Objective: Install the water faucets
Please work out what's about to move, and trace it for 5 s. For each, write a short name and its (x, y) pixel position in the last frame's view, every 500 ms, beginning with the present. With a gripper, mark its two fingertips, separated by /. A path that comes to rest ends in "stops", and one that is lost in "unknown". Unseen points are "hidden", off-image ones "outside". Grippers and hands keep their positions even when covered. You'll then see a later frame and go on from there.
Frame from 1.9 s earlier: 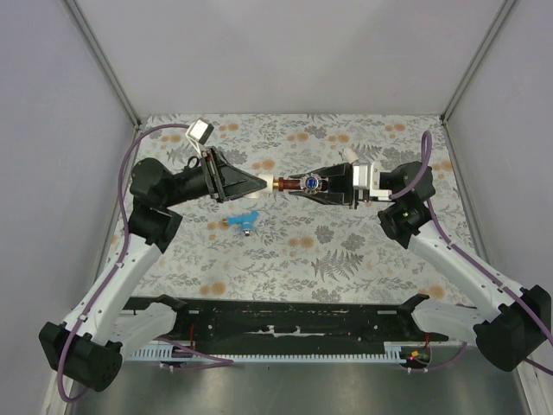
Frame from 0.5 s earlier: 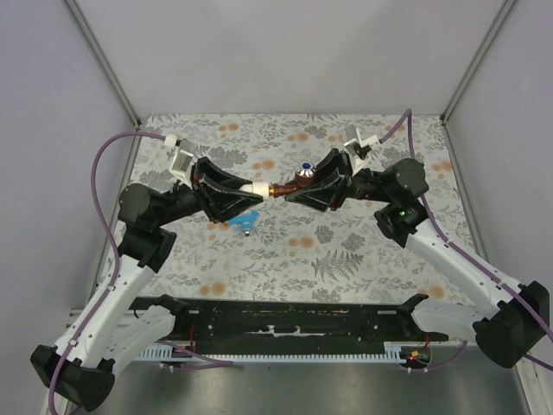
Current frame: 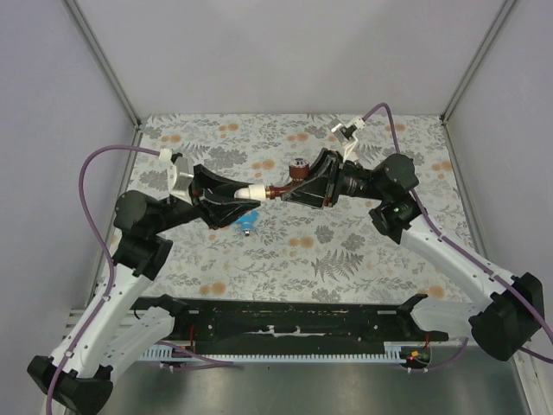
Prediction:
brown faucet with chrome knob: (292, 182) (288, 190) (286, 202) (284, 203) (280, 202) (307, 196) (323, 196) (326, 200) stops
white plastic elbow fitting: (251, 193) (249, 206) (250, 219) (248, 220) (244, 214) (252, 212) hidden (245, 259) (247, 261) (250, 260) hidden
robot's left gripper: (256, 188)/(260, 200) (254, 198)/(260, 212) (254, 213)/(260, 226) (249, 213)/(256, 225) (243, 206)/(252, 218) (250, 209)/(259, 217) (253, 236)/(263, 241) (242, 254)/(252, 259) (245, 258)/(255, 263) (245, 258)/(256, 264) (244, 254)/(260, 262)
robot's right gripper: (281, 195)/(281, 190) (276, 199)/(276, 200) (275, 210)/(276, 214) (272, 207)/(275, 215) (277, 211)/(278, 213) (303, 210)/(306, 211) (319, 212)/(323, 212) (322, 216)/(326, 215) stops

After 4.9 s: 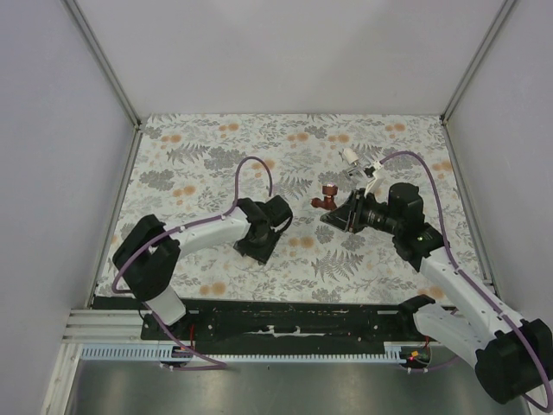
brown faucet with chrome knob: (327, 201) (331, 201) (333, 194) (326, 190) (316, 192) (307, 201) (302, 202) (290, 191) (278, 181) (276, 180) (280, 187)
robot's left gripper: (245, 255)/(260, 263) (249, 226)/(269, 234) (241, 211)/(267, 221) (249, 194)/(275, 202) (267, 190)/(285, 212) (287, 189)/(296, 218) (289, 202)/(291, 210) (267, 184)/(272, 191) (262, 182)/(267, 188) (260, 181)/(266, 188) (267, 187)/(272, 195)
robot's right gripper: (323, 217)/(327, 216) (327, 219)/(331, 217) (329, 213)/(333, 210) (325, 207)/(329, 204) (319, 213)/(319, 207) (315, 223)/(313, 216) (312, 224)/(309, 212) (311, 211)/(324, 199) (310, 215)/(325, 214) (363, 183)/(395, 181) (341, 182)/(365, 168)

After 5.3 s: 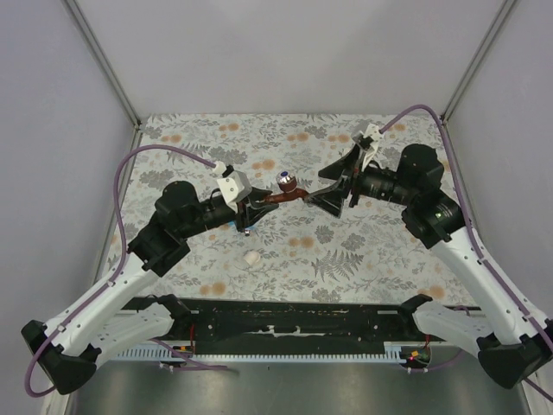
brown faucet with chrome knob: (283, 192) (284, 197) (284, 199) (284, 199) (295, 196) (318, 196) (332, 199) (333, 200) (332, 202) (331, 204) (312, 202)
white plastic elbow fitting: (250, 260) (250, 260) (250, 260) (250, 260) (250, 260) (250, 260) (250, 260) hidden hidden hidden (249, 195)
robot's left gripper: (274, 195)/(278, 203) (276, 198)/(279, 207) (275, 200)/(279, 208) (276, 201)/(279, 210) (273, 195)/(279, 210) (241, 195)/(259, 207) (242, 235)/(260, 247) (245, 249)/(261, 260) (248, 255)/(261, 264) (252, 249)/(261, 255) (245, 200)/(254, 203)
robot's right gripper: (308, 196)/(320, 172) (288, 206)/(293, 188) (285, 209)/(288, 195) (284, 210)/(286, 198) (286, 205)/(288, 197) (321, 204)/(327, 198) (328, 207)/(335, 201) (331, 208)/(338, 202) (331, 209)/(338, 203) (330, 213)/(336, 206) (313, 210)/(316, 201)

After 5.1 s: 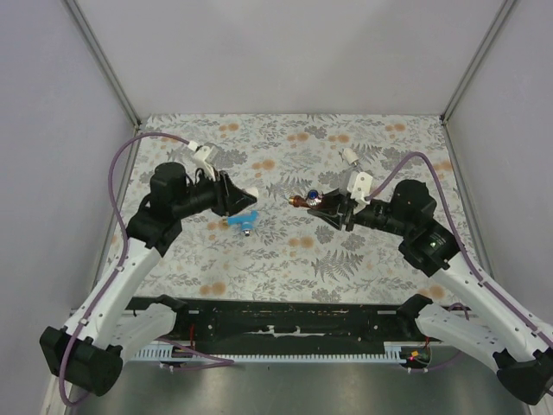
white plastic elbow fitting: (249, 195) (252, 188) (253, 194) (257, 195) (258, 195) (257, 197) (258, 196) (260, 194) (260, 195) (260, 196) (257, 198)
robot's left gripper: (247, 196)/(255, 199) (259, 187)/(258, 192) (260, 193)/(257, 199) (265, 195)/(262, 200) (266, 195)/(264, 200) (265, 197)/(262, 202) (267, 197)/(264, 202) (268, 193)/(265, 198) (268, 195)/(265, 200) (268, 197)/(266, 203) (267, 197)/(264, 206)
robot's right gripper: (309, 209)/(312, 199) (300, 211)/(301, 199) (296, 207)/(296, 195) (295, 204)/(296, 191) (295, 203)/(295, 190) (295, 201)/(295, 188) (295, 200)/(296, 187) (295, 201)/(296, 188) (294, 201)/(294, 188) stops

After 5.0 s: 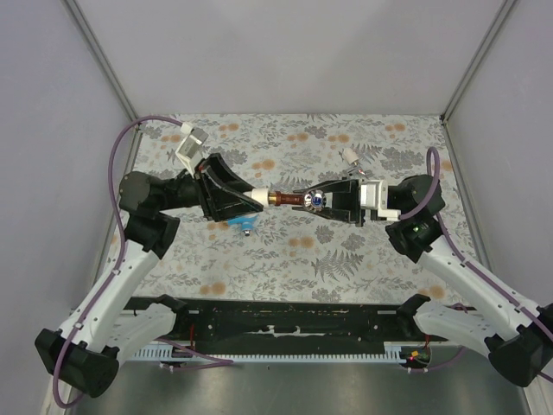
brown faucet with chrome knob: (300, 200) (300, 199) (300, 200) (301, 203) (299, 209) (297, 213) (297, 212) (297, 210) stops
white plastic elbow fitting: (257, 198) (257, 197) (261, 200) (263, 203) (260, 215) (259, 218) (257, 216) (257, 212) stops
robot's left gripper: (267, 197)/(264, 206) (267, 197)/(266, 207) (268, 200)/(269, 208) (269, 203)/(270, 209) (268, 215)/(267, 222) (266, 219)/(264, 228) (264, 215)/(263, 226) (264, 208)/(264, 220) stops
robot's right gripper: (292, 205)/(292, 192) (294, 204)/(294, 191) (296, 204)/(296, 192) (297, 207)/(296, 195) (294, 213)/(293, 201) (292, 219)/(291, 206) (290, 218)/(289, 206) (291, 215)/(291, 203) stops

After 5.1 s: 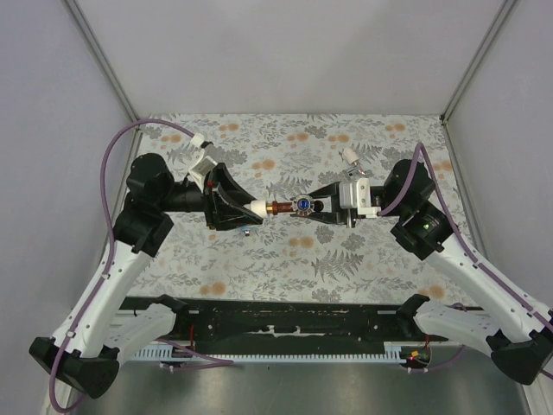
brown faucet with chrome knob: (296, 207) (296, 208) (295, 208) (292, 205) (289, 202) (289, 196) (293, 197) (294, 199) stops
white plastic elbow fitting: (256, 209) (256, 210) (254, 211) (252, 212) (253, 216) (258, 212) (262, 210) (263, 210) (265, 212) stops
robot's left gripper: (264, 208)/(263, 219) (264, 209)/(263, 220) (262, 209)/(262, 221) (260, 209)/(261, 223) (259, 209)/(263, 224) (261, 204)/(267, 218) (261, 200)/(268, 210) (261, 200)/(268, 210) (263, 202)/(270, 212) (263, 203)/(271, 213) (265, 204)/(273, 215)
robot's right gripper: (291, 212)/(290, 200) (291, 214)/(290, 201) (289, 215)/(289, 203) (285, 212)/(285, 202) (283, 212)/(285, 204) (282, 204)/(286, 202) (283, 201)/(288, 205) (286, 200)/(290, 206) (288, 199)/(294, 206) (291, 199)/(295, 204) (293, 200)/(298, 204)

